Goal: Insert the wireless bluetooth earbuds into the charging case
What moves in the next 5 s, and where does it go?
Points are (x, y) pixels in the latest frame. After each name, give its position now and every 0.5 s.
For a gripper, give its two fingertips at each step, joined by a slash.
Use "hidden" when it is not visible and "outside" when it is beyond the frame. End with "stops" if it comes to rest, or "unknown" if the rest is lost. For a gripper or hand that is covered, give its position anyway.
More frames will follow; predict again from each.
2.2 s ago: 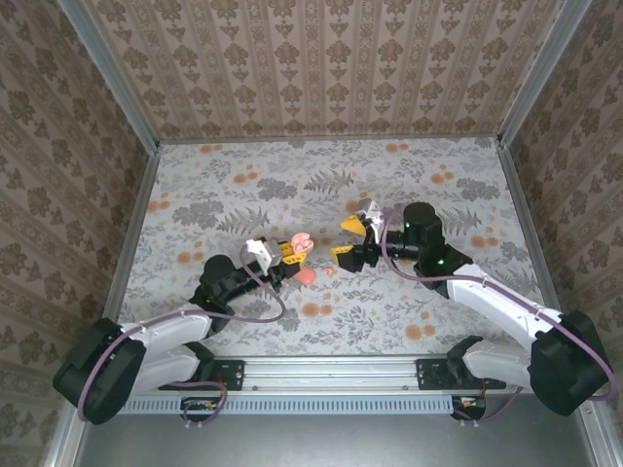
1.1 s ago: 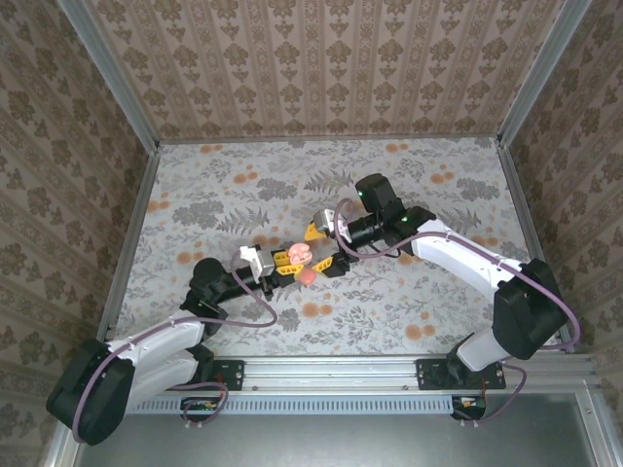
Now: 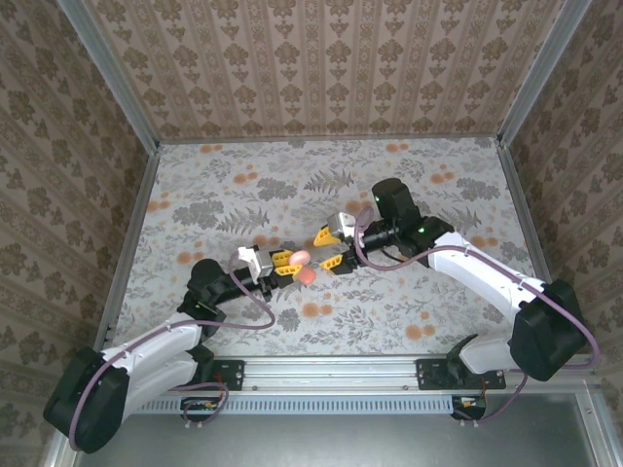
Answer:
round pale pink charging case: (299, 258) (300, 258) (301, 259) (301, 260) (305, 256) (328, 244) (362, 246) (380, 253) (385, 252) (390, 251) (391, 251)
robot's left gripper: (299, 259)/(301, 265) (300, 260)/(302, 265) (301, 261)/(302, 266) (301, 262)/(303, 267) (300, 261)/(302, 266) (292, 247)/(307, 277) (283, 242)/(304, 268) (283, 242)/(305, 267) (285, 242)/(306, 268) (286, 243)/(306, 269) (277, 243)/(301, 262)
robot's right gripper: (319, 265)/(315, 245) (312, 262)/(308, 242) (308, 267)/(303, 247) (304, 265)/(300, 249) (304, 263)/(301, 256) (332, 247)/(332, 241) (365, 247)/(367, 243) (381, 253)/(383, 250) (388, 248)/(390, 246) (390, 251)/(396, 247) (390, 243)/(398, 237)

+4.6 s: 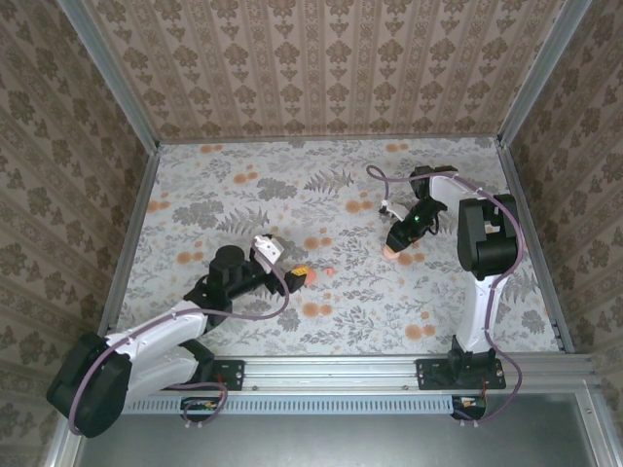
coral rectangular charging case: (304, 275) (304, 275) (304, 275) (304, 275) (304, 275) (304, 275) (304, 275) (302, 276) hidden (316, 270) (319, 269)
robot's left gripper: (285, 243)/(306, 267) (275, 240)/(300, 258) (270, 233)/(299, 247) (280, 245)/(311, 261) (288, 257)/(315, 272) (292, 263)/(316, 276) (292, 271)/(312, 282) (295, 272)/(311, 282) (293, 269)/(307, 280) (312, 261)/(321, 277) (318, 262)/(326, 279)
robot's right gripper: (390, 251)/(397, 247) (389, 238)/(399, 231) (361, 241)/(377, 232) (356, 239)/(375, 233) (360, 244)/(379, 239) (363, 245)/(382, 240) (364, 246)/(382, 240) (366, 245)/(384, 240) (369, 249)/(385, 248) (350, 258)/(361, 260) (329, 264)/(339, 267)

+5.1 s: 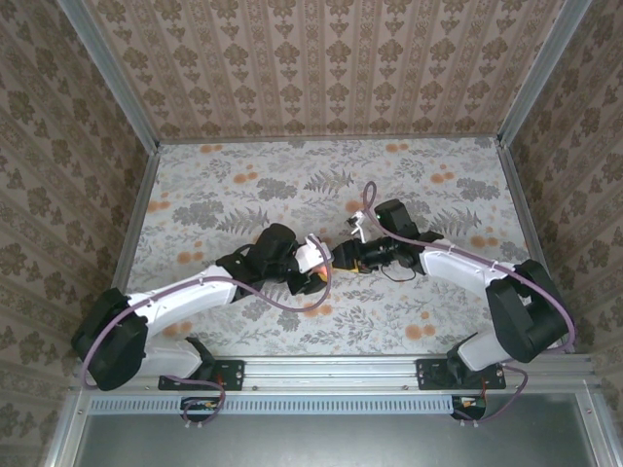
coral rectangular charging case: (320, 269) (319, 269) (319, 269) (324, 263) (328, 262) (331, 264) (332, 265) (333, 268) (330, 272) (324, 279) (321, 282)
robot's left gripper: (319, 260)/(326, 278) (318, 259)/(326, 277) (316, 257)/(325, 278) (307, 247)/(322, 274) (303, 244)/(315, 269) (310, 249)/(317, 276) (310, 252)/(316, 278) (312, 258)/(316, 282) (313, 260)/(316, 284) (318, 273)/(317, 295) (319, 278)/(318, 292)
robot's right gripper: (326, 264)/(335, 267) (319, 268)/(326, 270) (320, 269)/(324, 270) (326, 266)/(330, 265) (333, 264)/(336, 261) (339, 271)/(340, 265) (340, 271)/(340, 265) (341, 273)/(340, 267) (340, 279)/(339, 273) (332, 282)/(330, 277) (330, 286)/(327, 280)

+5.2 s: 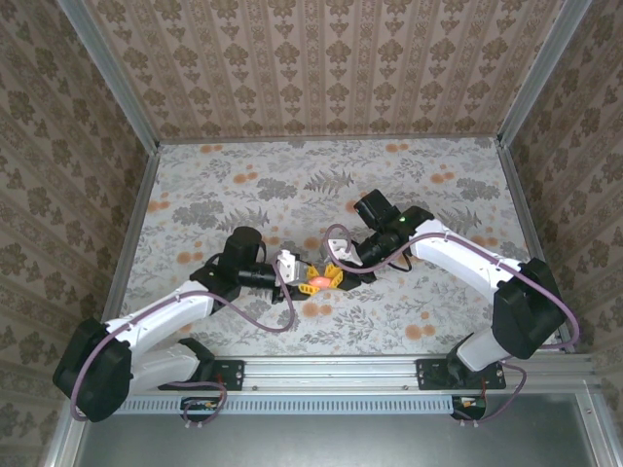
coral rectangular charging case: (320, 282) (323, 277) (326, 272) (328, 269) (327, 266) (328, 262) (322, 255) (288, 238) (235, 229) (211, 233) (207, 236)
robot's left gripper: (319, 279)/(319, 290) (319, 277)/(319, 283) (322, 273)/(323, 279) (324, 269)/(324, 275) (323, 267)/(324, 273) (323, 268)/(324, 273) (318, 260)/(319, 266) (287, 237)/(291, 242) (236, 235)/(241, 236) (213, 240)/(217, 239) (209, 243)/(214, 242)
robot's right gripper: (329, 287)/(327, 281) (336, 285)/(332, 266) (339, 284)/(339, 257) (333, 277)/(334, 252) (331, 268)/(333, 246) (337, 252)/(342, 231) (339, 243)/(348, 223) (339, 232)/(353, 220) (303, 250)/(315, 238) (278, 256)/(284, 240) (266, 264)/(273, 250)

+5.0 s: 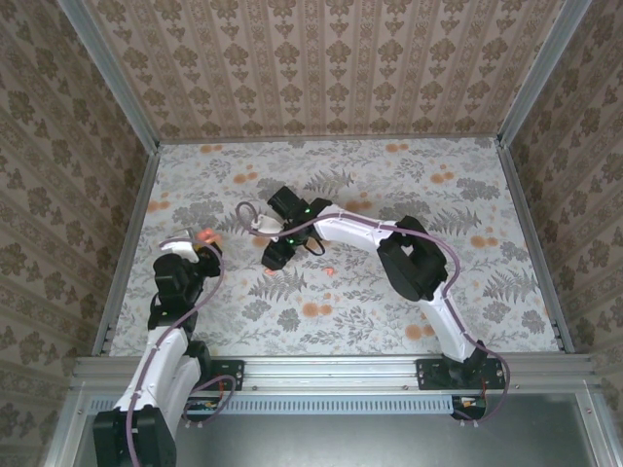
robot's right gripper: (266, 264)/(273, 250) (262, 273)/(269, 261) (263, 272)/(269, 262) (270, 272)/(274, 265) (304, 290)/(310, 284) (318, 294)/(327, 286) (272, 267)/(283, 258) (265, 272)/(275, 262) (266, 272)/(273, 264) (279, 276)/(284, 270) (291, 283)/(297, 278)

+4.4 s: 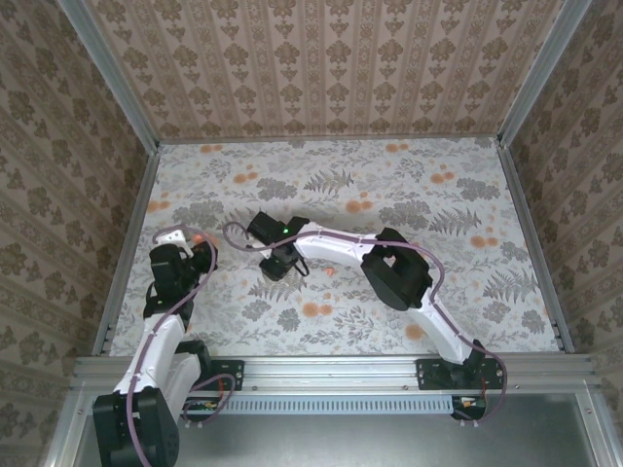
coral rectangular charging case: (201, 240) (203, 240) (204, 240) (213, 240) (225, 240) (228, 239) (228, 240) (228, 241) (228, 241) (231, 238) (256, 239)
robot's left gripper: (205, 245)/(209, 243) (206, 245)/(210, 243) (207, 245)/(211, 243) (218, 248)/(222, 246) (227, 245)/(231, 244) (230, 245)/(234, 244) (230, 246)/(234, 245) (230, 248)/(234, 247) (229, 248)/(233, 247) (230, 248)/(234, 247) (256, 245)/(261, 245)
robot's right gripper: (273, 273)/(278, 267) (292, 283)/(297, 278) (306, 285)/(313, 282) (329, 298)/(337, 297) (318, 287)/(336, 283) (324, 283)/(338, 273) (323, 295)/(336, 286) (327, 299)/(339, 291) (331, 297)/(340, 292) (333, 296)/(340, 292) (335, 288)/(341, 285)

